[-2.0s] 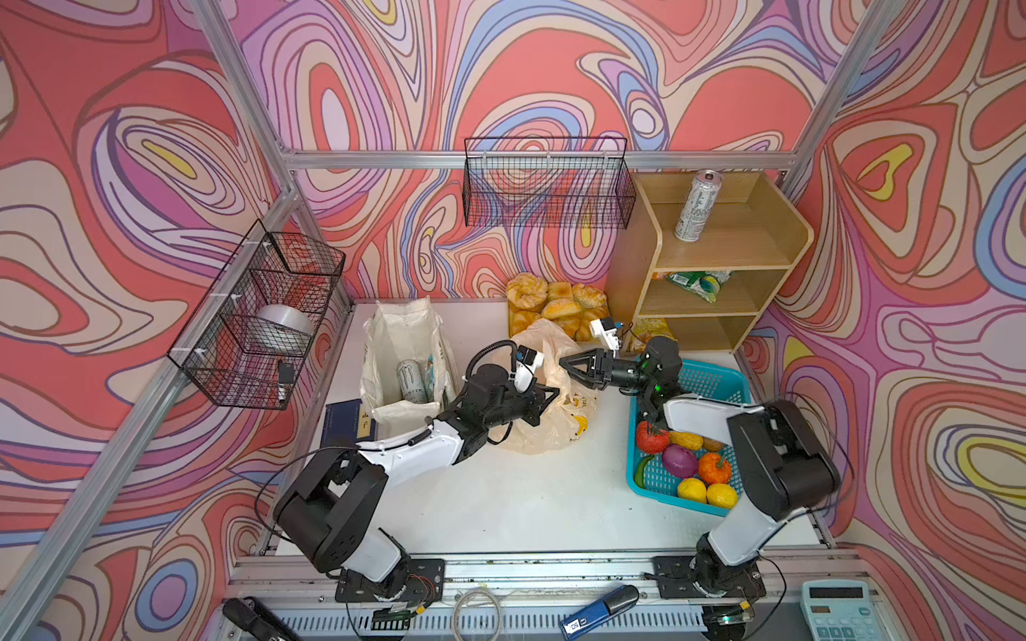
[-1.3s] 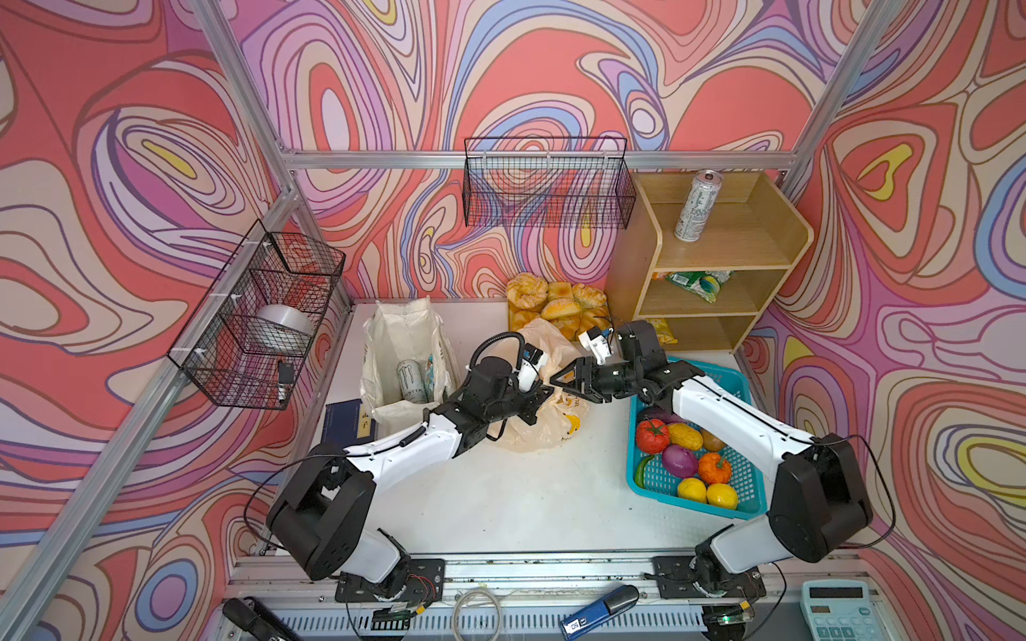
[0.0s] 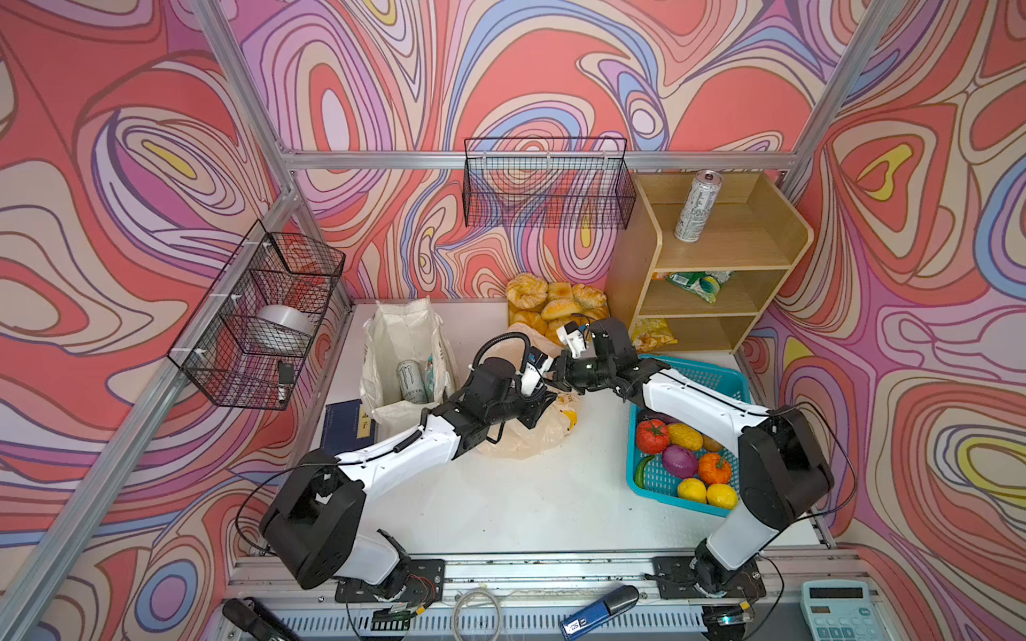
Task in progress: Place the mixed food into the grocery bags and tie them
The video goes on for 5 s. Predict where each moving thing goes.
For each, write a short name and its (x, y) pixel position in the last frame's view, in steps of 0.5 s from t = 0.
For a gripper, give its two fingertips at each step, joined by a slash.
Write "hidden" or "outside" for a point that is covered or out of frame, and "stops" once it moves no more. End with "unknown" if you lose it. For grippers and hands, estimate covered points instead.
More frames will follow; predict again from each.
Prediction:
peach plastic grocery bag: (531, 396) (532, 362) (539, 345) (538, 354) (537, 362) (562, 363) (548, 369) stops
robot's left gripper: (547, 389)/(556, 396) (541, 403)/(553, 411) (529, 383)/(541, 389) (533, 362)/(541, 368) (536, 333)/(545, 335) (582, 339)/(590, 341) (531, 347)/(539, 346) (538, 344)/(545, 346) (560, 347)/(562, 347) stops
robot's right gripper: (533, 376)/(534, 376) (546, 358)/(546, 359) (559, 352)/(559, 352) (562, 350)/(562, 350) (564, 353)/(564, 353) (565, 352)/(565, 353) (565, 350)/(565, 350) (565, 348)/(565, 349) (566, 348)/(565, 348) (568, 345)/(567, 346) (589, 352)/(591, 356)

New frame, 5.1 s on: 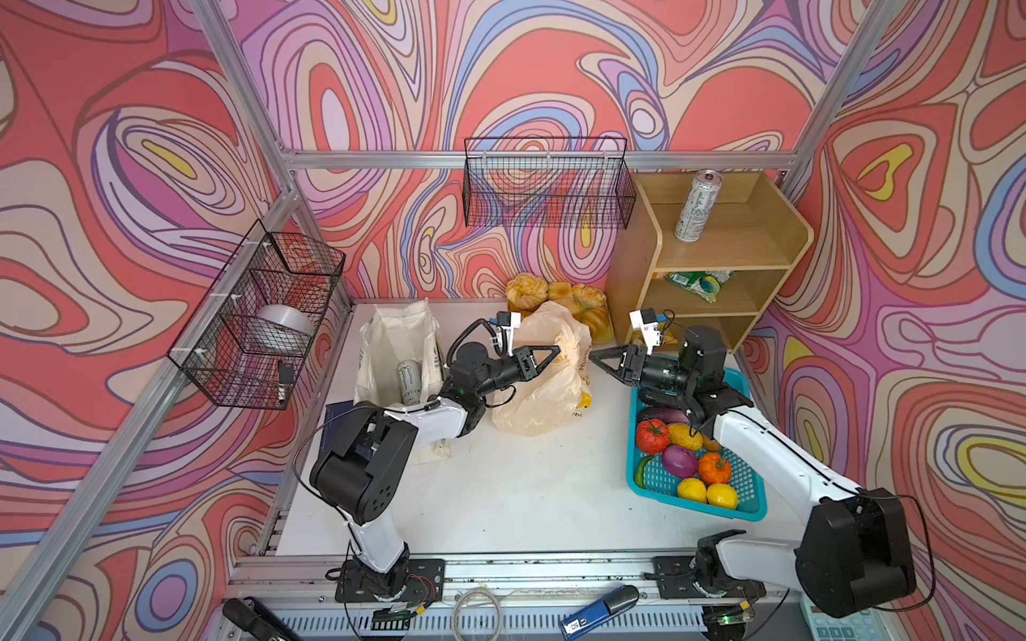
peach plastic grocery bag: (540, 372) (538, 370) (541, 374) (548, 385) (541, 388) (540, 391) (542, 391) (542, 391) (542, 391) (551, 397) (568, 394)
robot's right gripper: (590, 355)/(593, 359) (578, 380)/(584, 385) (572, 383)/(572, 384) (595, 376)/(596, 376) (560, 381)/(560, 382) (578, 364)/(586, 368) (578, 388)/(587, 392) (562, 384)/(574, 387) (565, 381)/(569, 382) (581, 375)/(582, 375) (601, 366)/(601, 366)

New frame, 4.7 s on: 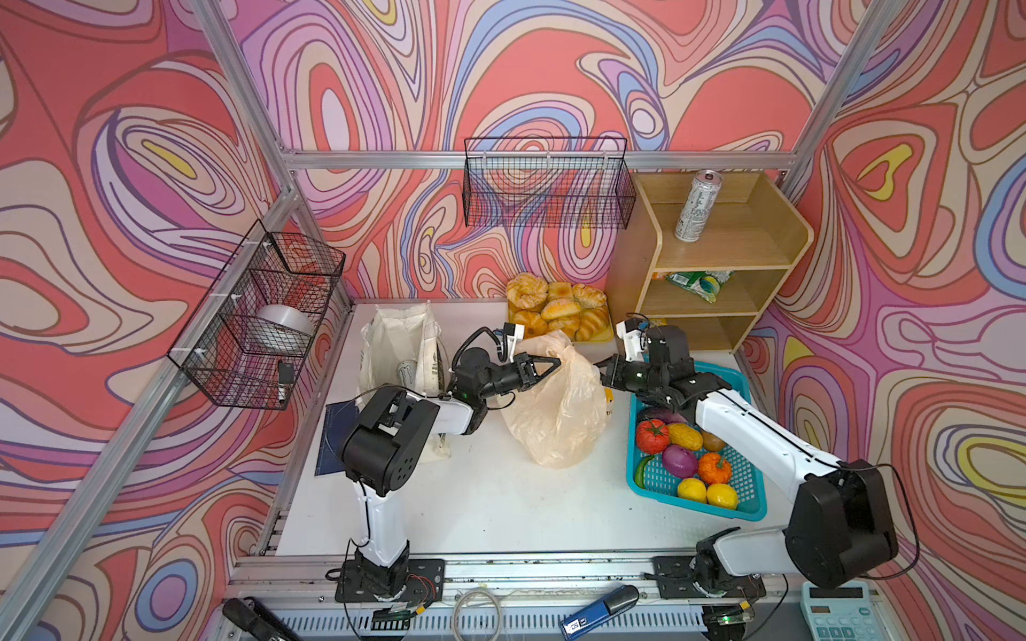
peach plastic grocery bag: (556, 401) (579, 388) (565, 393) (562, 397) (561, 400) (559, 404) (559, 404) (558, 405) (558, 406) (557, 404) (563, 391)
robot's left gripper: (558, 361)/(558, 361) (542, 346)/(542, 346) (547, 348)/(549, 347) (559, 367)/(562, 366) (561, 367)/(561, 367) (561, 367)/(561, 367) (561, 369)/(561, 369) (561, 369)/(561, 369) (561, 370)/(561, 370) (544, 374)/(544, 374) (568, 363)/(568, 363)
robot's right gripper: (593, 369)/(594, 369) (627, 372)/(628, 372) (611, 371)/(611, 371) (600, 380)/(605, 382) (608, 355)/(620, 360) (579, 356)/(591, 361) (571, 354)/(586, 360) (564, 348)/(586, 348) (565, 368)/(573, 367) (570, 367)/(570, 367) (556, 364)/(557, 364)

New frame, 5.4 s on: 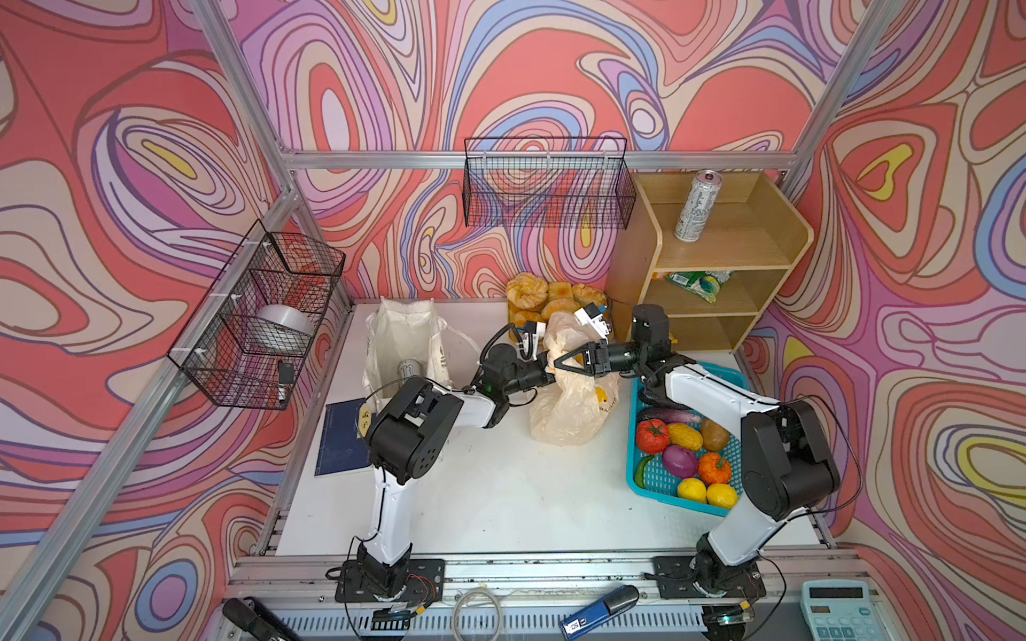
robot's left gripper: (578, 359)/(578, 359) (579, 350)/(580, 350) (549, 349)/(551, 348) (546, 338)/(547, 338) (565, 349)/(566, 349) stops
robot's right gripper: (555, 364)/(554, 364) (554, 350)/(554, 351) (567, 340)/(567, 340) (573, 341)/(573, 341) stops

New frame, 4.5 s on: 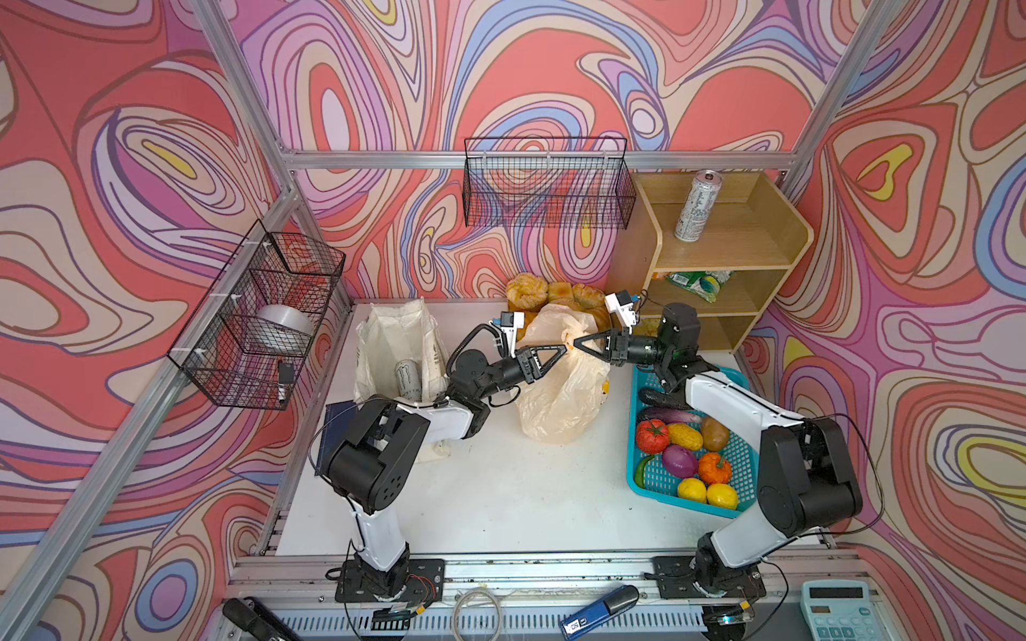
robot's right gripper: (575, 342)/(575, 343) (575, 343)/(575, 343) (575, 343)/(575, 343) (575, 343)/(575, 343) (576, 343)/(578, 347) (607, 345)/(613, 348) (599, 380)/(605, 383) (591, 383)/(597, 385) (590, 375)/(592, 375) (605, 366)/(606, 366) (621, 366)/(622, 366)

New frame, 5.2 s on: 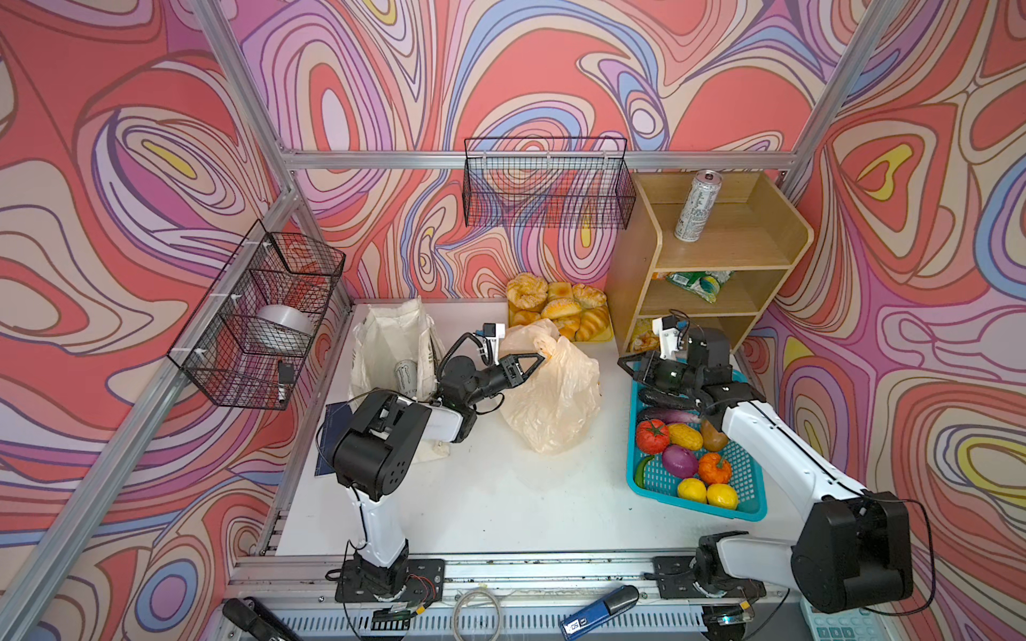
peach plastic grocery bag: (551, 388) (543, 390) (546, 393) (551, 396) (551, 396) (553, 396) (553, 397) (563, 401) (569, 394) (575, 388) (579, 385)
robot's left gripper: (544, 356)/(544, 356) (549, 355)/(549, 355) (564, 363)/(564, 363) (564, 365)/(564, 365) (564, 365)/(564, 365) (564, 365)/(564, 365) (564, 365)/(564, 365) (565, 366)/(565, 366) (556, 363)/(556, 363) (553, 363)/(553, 363) (545, 354)/(545, 354)
robot's right gripper: (619, 361)/(620, 361) (565, 378)/(566, 378) (546, 381)/(550, 381) (592, 363)/(593, 363) (579, 387)/(589, 389) (568, 380)/(579, 382) (571, 380)/(572, 380) (591, 368)/(592, 368) (614, 376)/(615, 376) (626, 376)/(626, 376) (632, 385)/(632, 385)

